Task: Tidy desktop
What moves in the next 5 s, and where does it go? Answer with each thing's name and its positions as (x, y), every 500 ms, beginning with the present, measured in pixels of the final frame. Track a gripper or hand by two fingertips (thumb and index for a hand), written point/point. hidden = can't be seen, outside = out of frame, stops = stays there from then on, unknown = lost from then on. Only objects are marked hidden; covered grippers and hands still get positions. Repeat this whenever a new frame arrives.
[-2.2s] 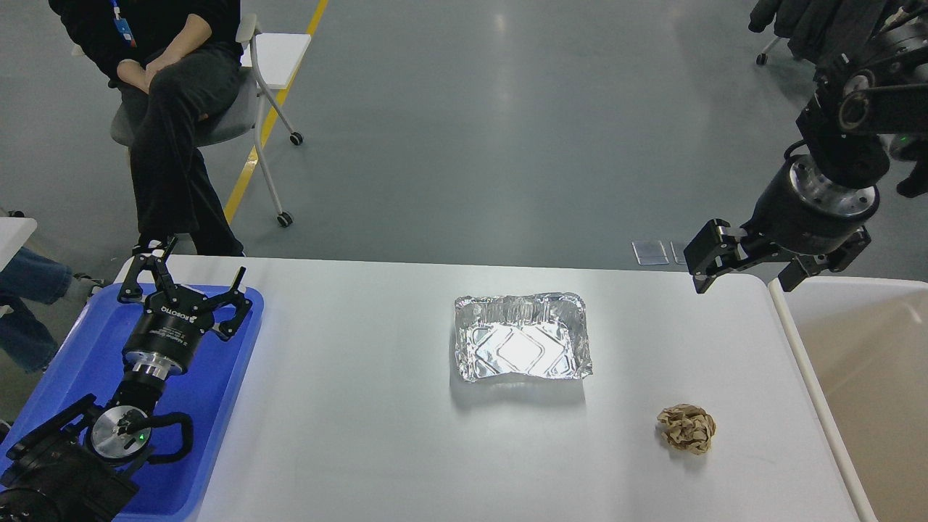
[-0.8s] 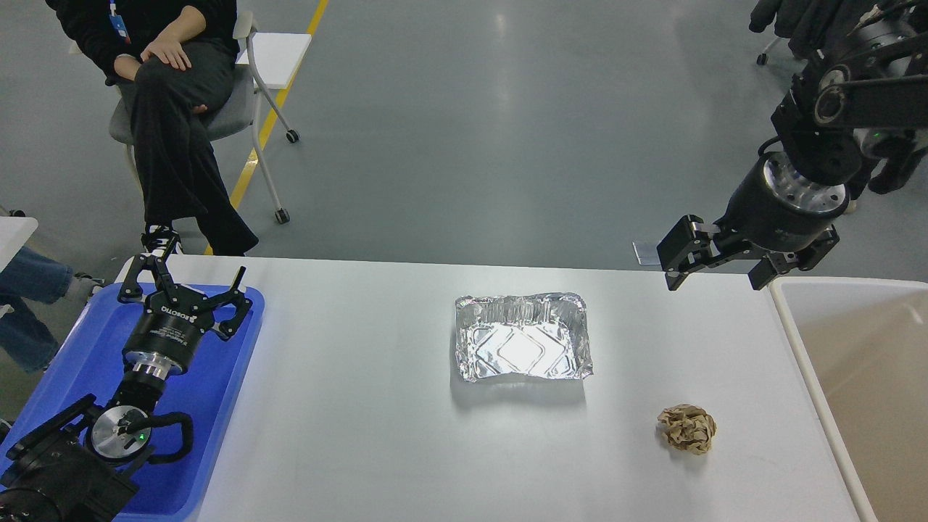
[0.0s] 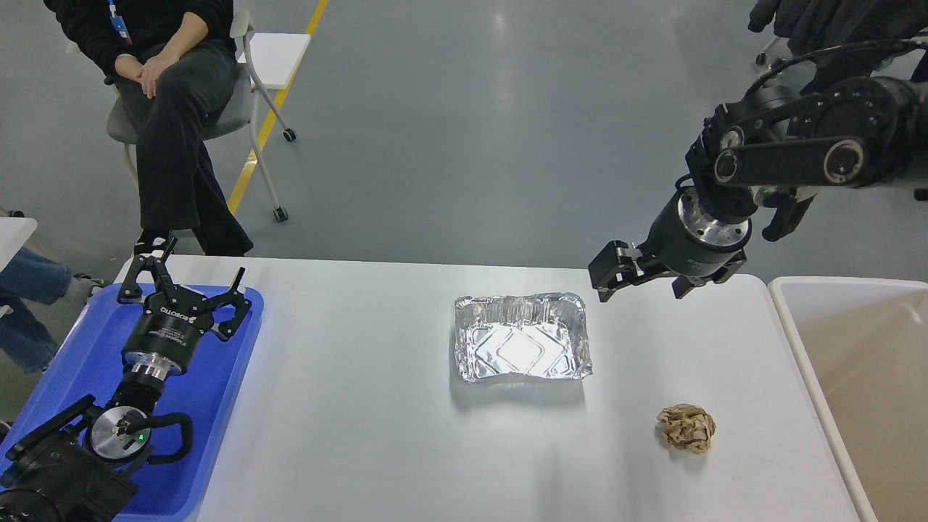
aluminum foil tray: (522, 338) (522, 338) (522, 338) (522, 338) (522, 338) (522, 338) (522, 338) (528, 337) (531, 325) (522, 299) (518, 273)
human hand on the left: (144, 68)/(148, 81) (141, 66)/(145, 80) (138, 64)/(142, 77) (133, 62)/(139, 75) (135, 66)/(144, 79) (145, 75)/(154, 90) (144, 80)/(153, 95) (132, 71)/(140, 90) (116, 57)/(123, 77) (87, 54)/(96, 74) (54, 58)/(62, 80)
human hand on the right: (141, 75)/(146, 96) (137, 71)/(144, 89) (133, 67)/(140, 86) (129, 63)/(137, 83) (148, 60)/(149, 80) (190, 79)/(185, 97) (204, 117)/(204, 133) (195, 141)/(194, 156) (170, 157)/(162, 175) (131, 167)/(121, 184) (88, 178)/(78, 196)
robot's right gripper: (586, 290)/(652, 287) (547, 296)/(607, 294) (540, 314)/(595, 317) (570, 320)/(622, 325) (580, 329)/(631, 337) (564, 328)/(614, 340) (568, 339)/(603, 347) (589, 352)/(589, 352) (586, 342)/(586, 342) (571, 321)/(571, 321) (587, 266)/(587, 266)

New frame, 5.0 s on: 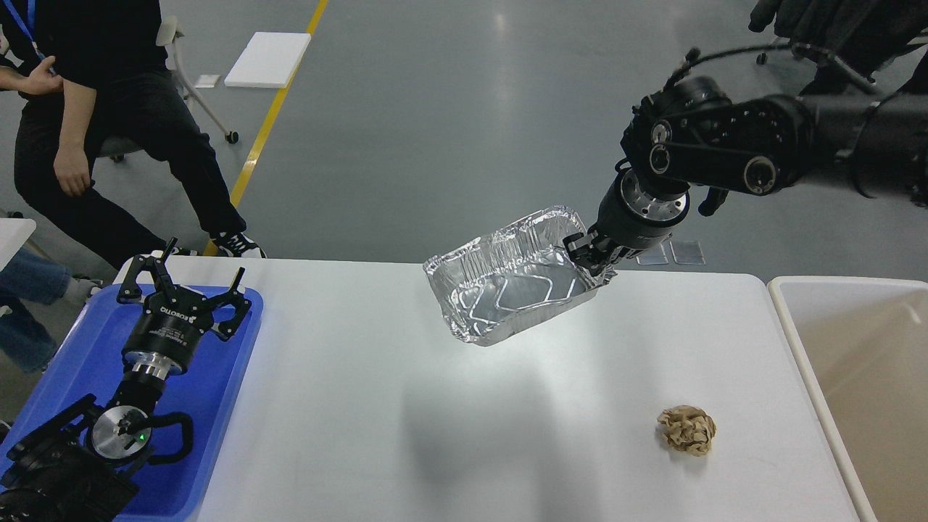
aluminum foil tray: (518, 274) (538, 221) (552, 155) (694, 161) (805, 185) (926, 300) (924, 338) (918, 362) (917, 366) (917, 373) (915, 377)
human hand on the left: (54, 58)/(62, 80) (74, 89)/(79, 110) (127, 156)/(127, 169) (108, 165)/(109, 180) (119, 165)/(119, 180) (119, 173)/(117, 187) (112, 178)/(109, 193) (119, 157)/(114, 174) (111, 145)/(105, 155) (109, 147)/(105, 158) (98, 136)/(98, 148)
human hand on the right: (88, 178)/(78, 196) (106, 174)/(96, 190) (154, 167)/(144, 180) (129, 154)/(122, 167) (119, 157)/(131, 173) (46, 91)/(64, 109) (48, 91)/(58, 103) (88, 132)/(98, 145) (83, 135)/(94, 149) (91, 137)/(102, 151) (100, 138)/(112, 154)
robot's right gripper: (586, 267)/(586, 267) (611, 191)/(611, 191) (630, 146)/(630, 146) (766, 167)/(766, 167) (926, 223)/(926, 223) outside outside outside outside outside outside

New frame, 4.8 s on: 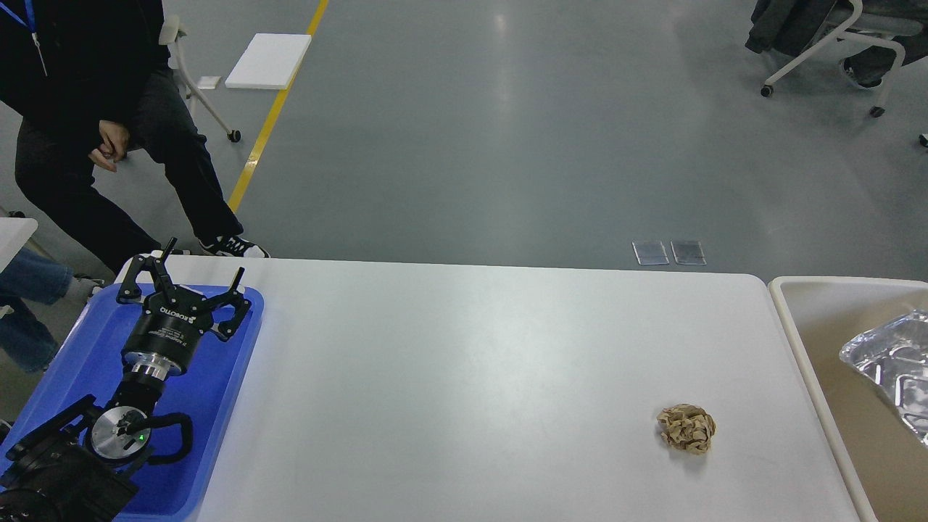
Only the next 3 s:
human hand on the left: (112, 157)/(113, 170) (79, 106)/(77, 117) (66, 86)/(61, 97) (61, 83)/(56, 95) (45, 84)/(41, 96) (54, 83)/(49, 94) (54, 83)/(48, 94)
human hand on the right: (103, 139)/(116, 157) (96, 137)/(106, 149) (98, 147)/(106, 158) (101, 157)/(109, 169) stops
robot's right gripper: outside outside outside (922, 320)/outside (839, 226)/(907, 252) (778, 218)/(852, 230) (734, 236)/(810, 247)

